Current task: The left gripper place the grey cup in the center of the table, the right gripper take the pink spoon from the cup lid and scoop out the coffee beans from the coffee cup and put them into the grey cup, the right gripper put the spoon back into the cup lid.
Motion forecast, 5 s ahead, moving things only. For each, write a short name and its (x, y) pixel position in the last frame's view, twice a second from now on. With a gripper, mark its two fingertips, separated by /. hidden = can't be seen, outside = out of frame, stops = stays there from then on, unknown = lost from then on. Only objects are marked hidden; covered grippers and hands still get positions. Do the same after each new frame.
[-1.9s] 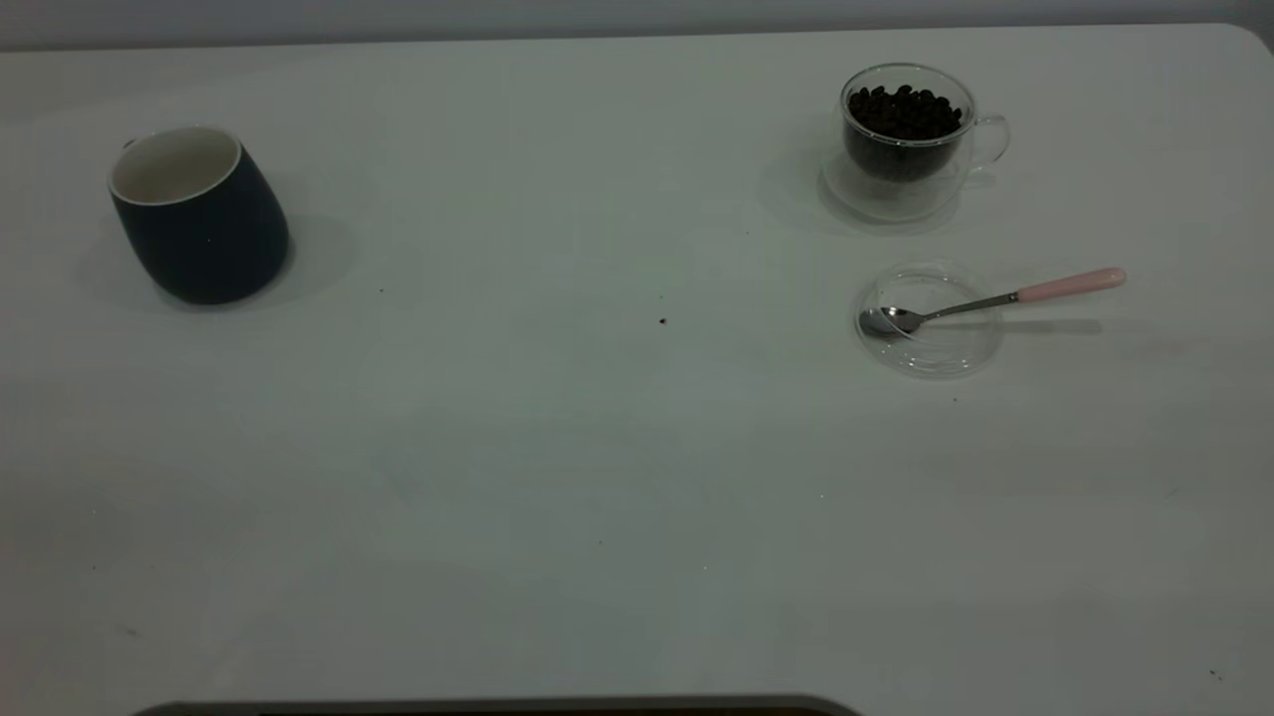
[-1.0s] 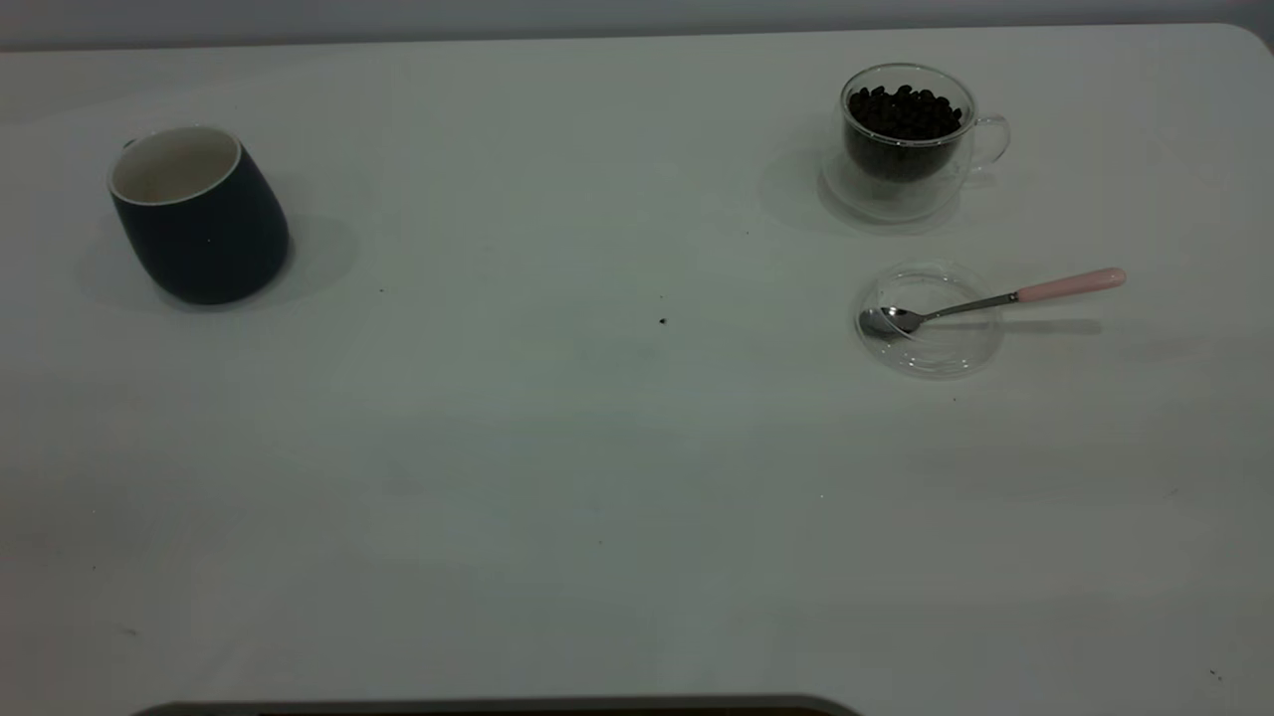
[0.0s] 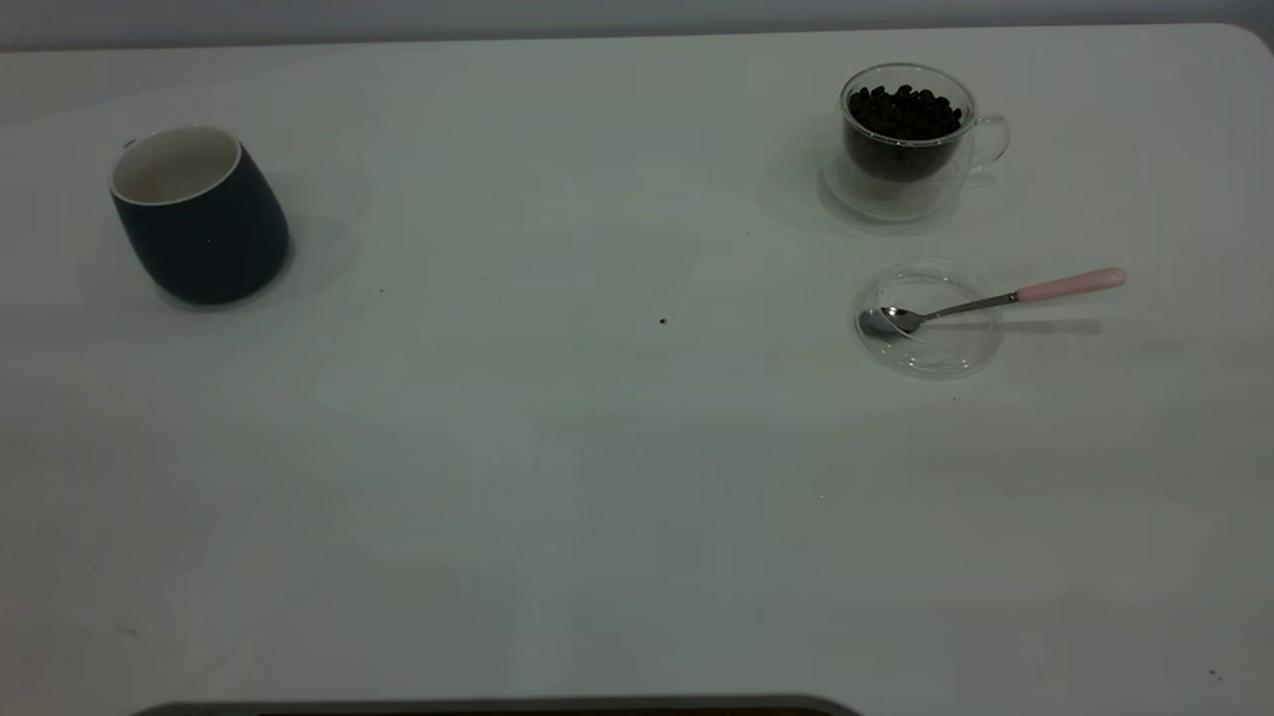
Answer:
dark grey cup: (201, 215) (201, 215) (201, 215) (201, 215) (201, 215) (242, 209) (337, 192) (449, 176) (502, 178) (520, 181) (535, 183)
robot's left gripper: outside outside outside outside outside/(28, 194) (134, 175)/(151, 230) (238, 157)/(249, 217) (377, 151)/(389, 212) (431, 168)/(439, 230) (470, 180)/(473, 242) (416, 160)/(417, 221)

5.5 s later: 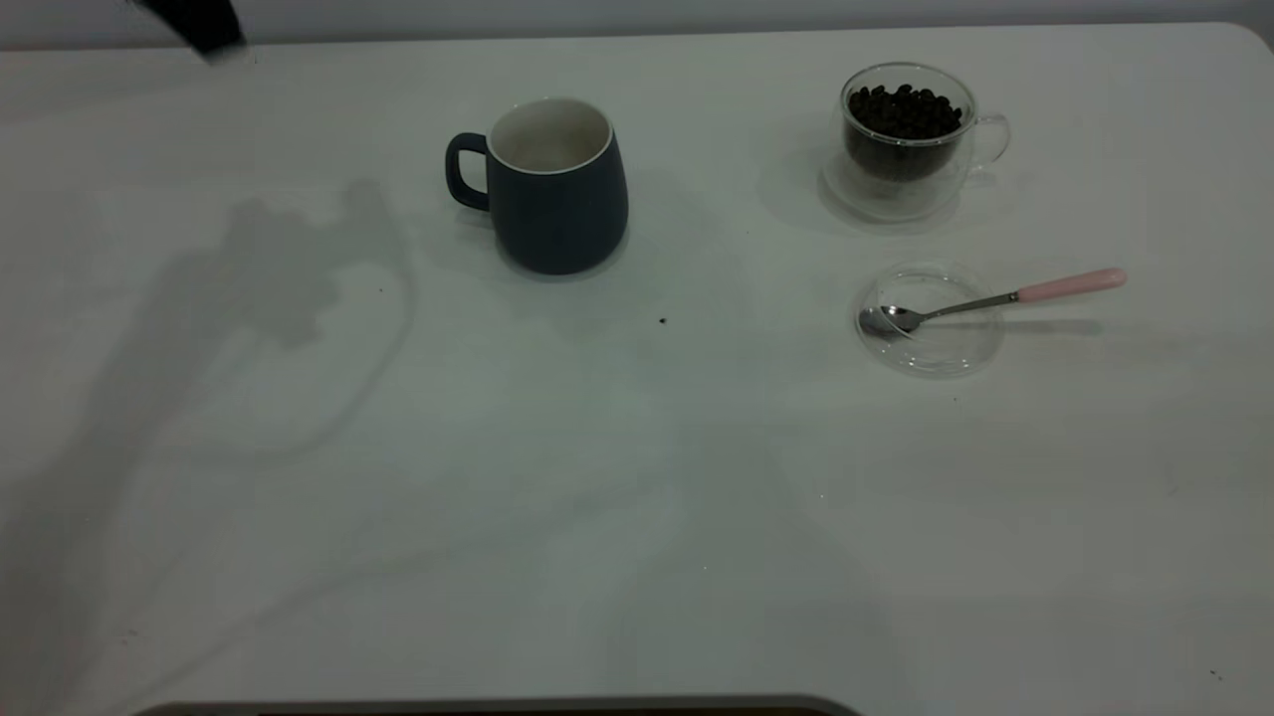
robot's left gripper: outside/(224, 38) outside outside outside outside outside stops
robot's right gripper: outside outside outside outside outside outside outside outside outside (1202, 106)/(1272, 112) (1138, 241)/(1180, 271)

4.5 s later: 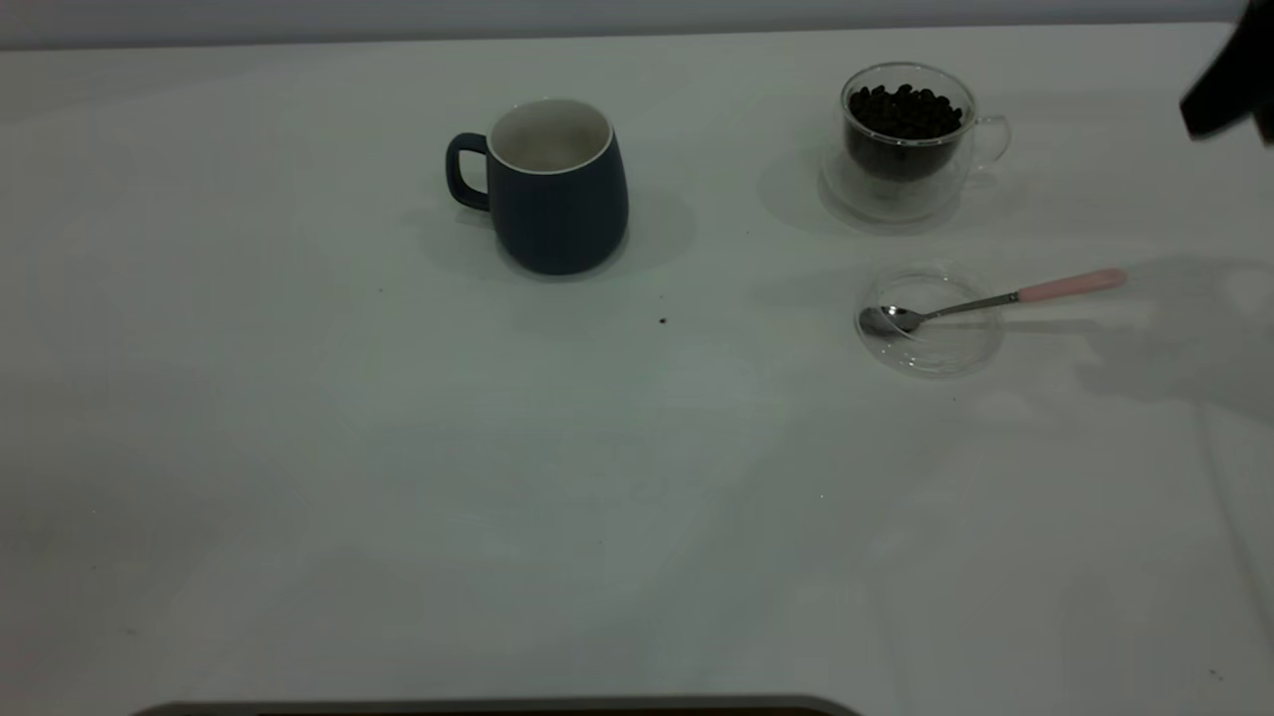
pink-handled spoon: (997, 300) (997, 300) (997, 300) (997, 300) (997, 300) (997, 300) (994, 299) (990, 297) (1012, 205) (1038, 102) (1043, 41)
robot's right gripper: (1202, 116)/(1271, 122) (1137, 241)/(1178, 271) (1128, 248)/(1155, 286) (1102, 257)/(1128, 305) (1065, 259)/(1088, 303) (1042, 269)/(1065, 313) (1025, 275)/(1048, 319) (1035, 305)/(1044, 320) (1041, 302)/(1044, 309) (1090, 215)/(1093, 221) outside

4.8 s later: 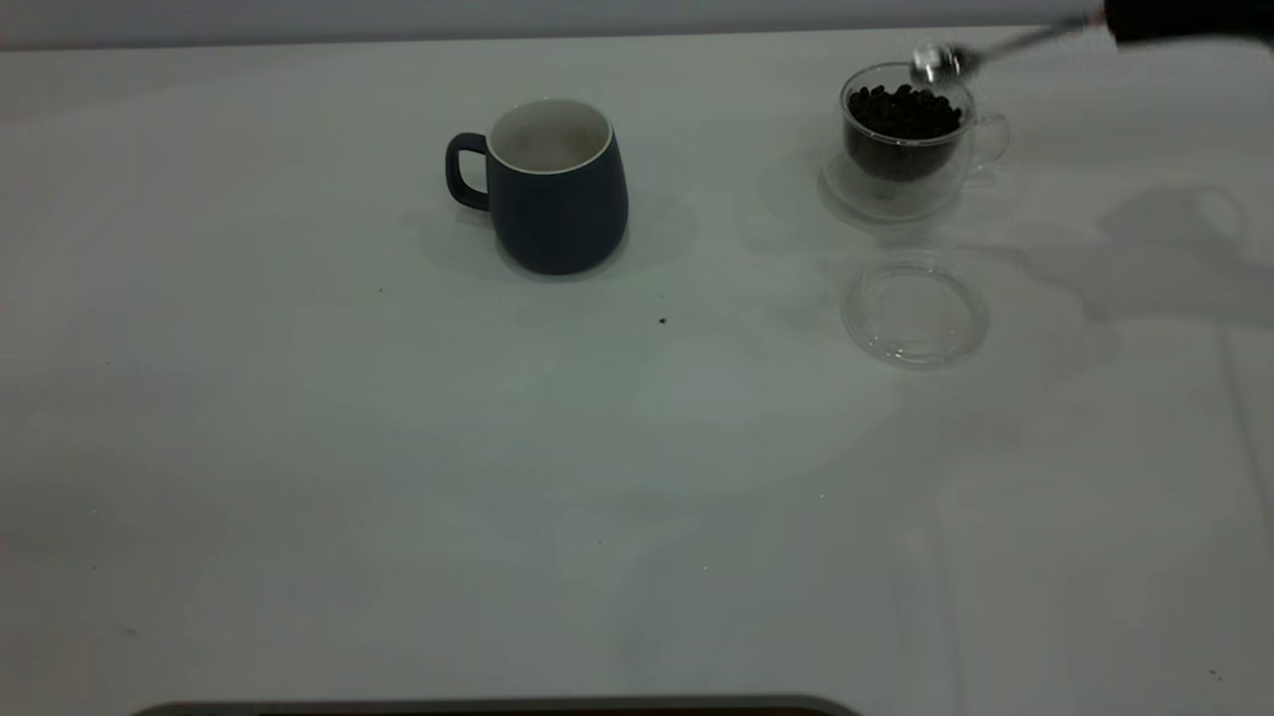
pink-handled spoon: (1055, 32) (1019, 61) (997, 93) (995, 109) (1012, 103) (1025, 85) (1026, 65) (1024, 44) (1014, 22) (912, 0) (764, 1)
robot's right gripper: (1119, 28)/(1122, 34) (1059, 51)/(1064, 58) (1032, 89)/(1038, 97) (1036, 107)/(1041, 115) (1058, 94)/(1063, 104) (1071, 80)/(1075, 90) (1070, 60)/(1073, 72) (1096, 40)/(1098, 52) (1058, 24)/(1060, 36) outside/(966, 3) outside/(816, 2)

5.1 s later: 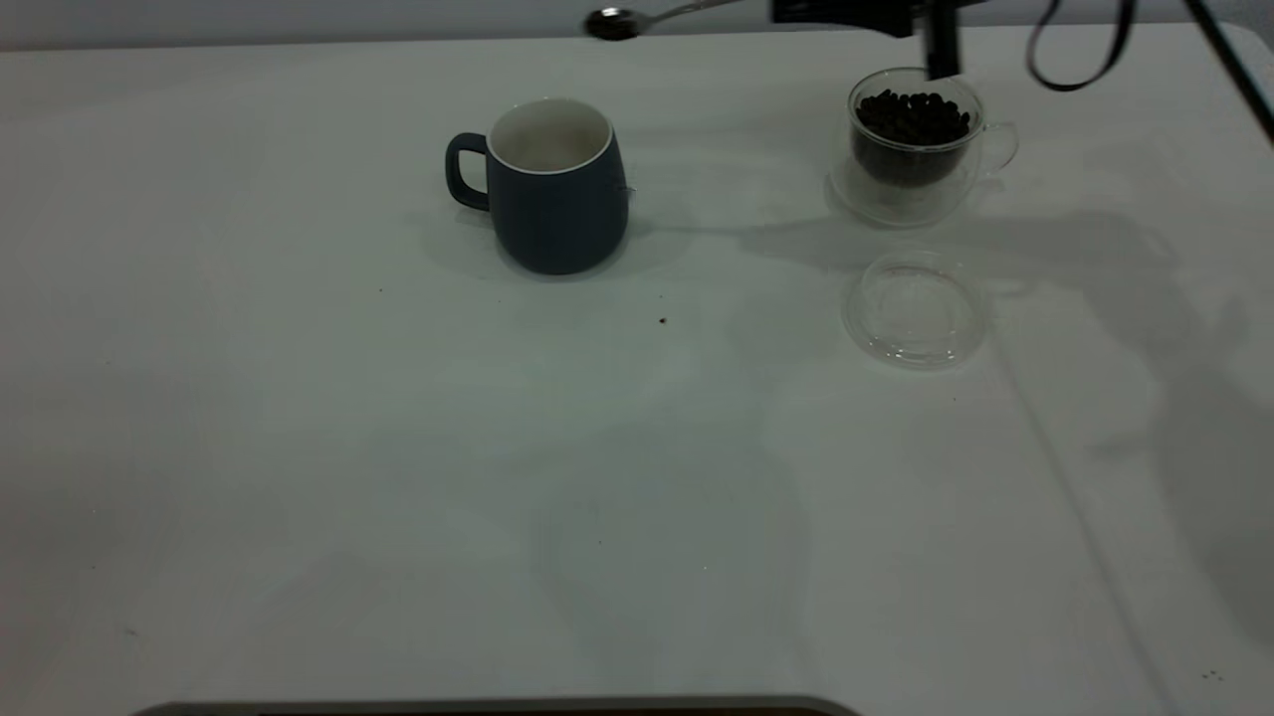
pink-handled spoon: (729, 2) (675, 37) (651, 27) (652, 7) (820, 36) (990, 97) (996, 160) (1002, 224) (1005, 265) (977, 293) (977, 296)
robot's right gripper: outside/(777, 5) (687, 28)/(693, 40) (691, 33)/(698, 42) (695, 13)/(702, 17) outside (1070, 136)/(1077, 142) (1074, 236)/(1080, 243) (1049, 258)/(1055, 265) (1051, 265)/(1062, 277) (1042, 283)/(1067, 304) (1036, 276)/(1079, 307)

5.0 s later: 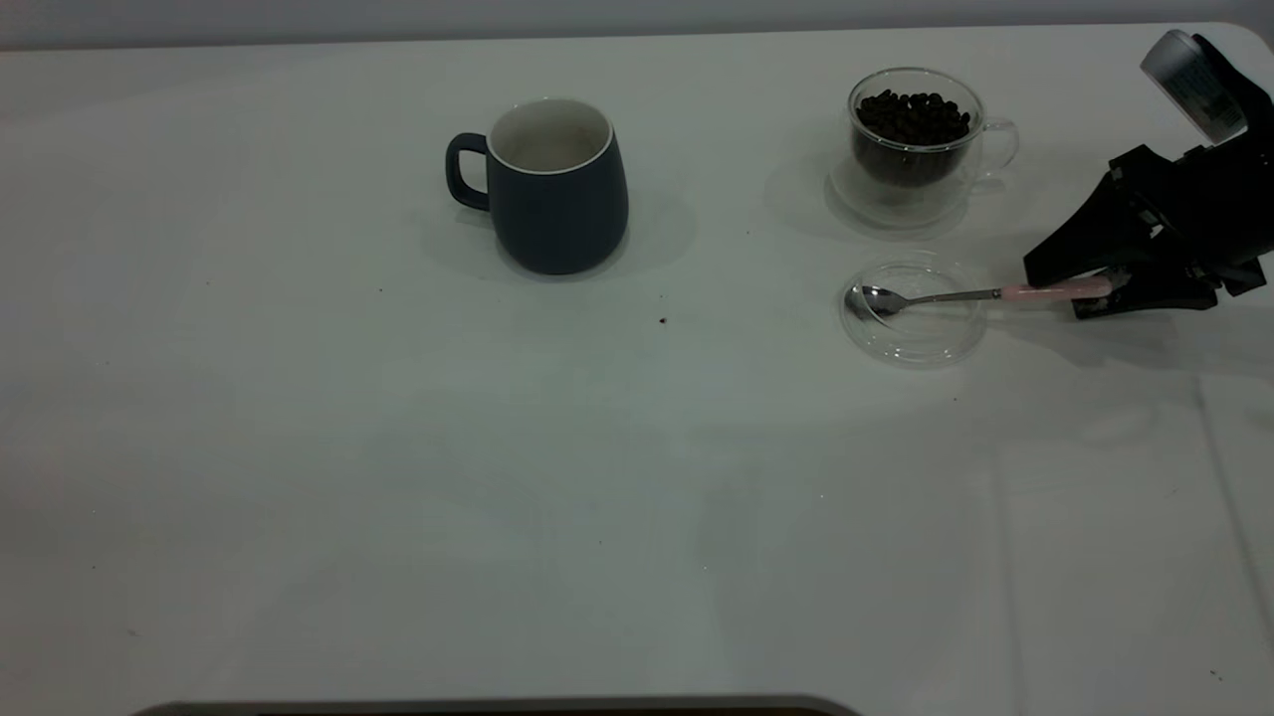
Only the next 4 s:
robot's right gripper: (1036, 278)/(1078, 309) (1041, 216)/(1089, 238) outside outside outside outside stops

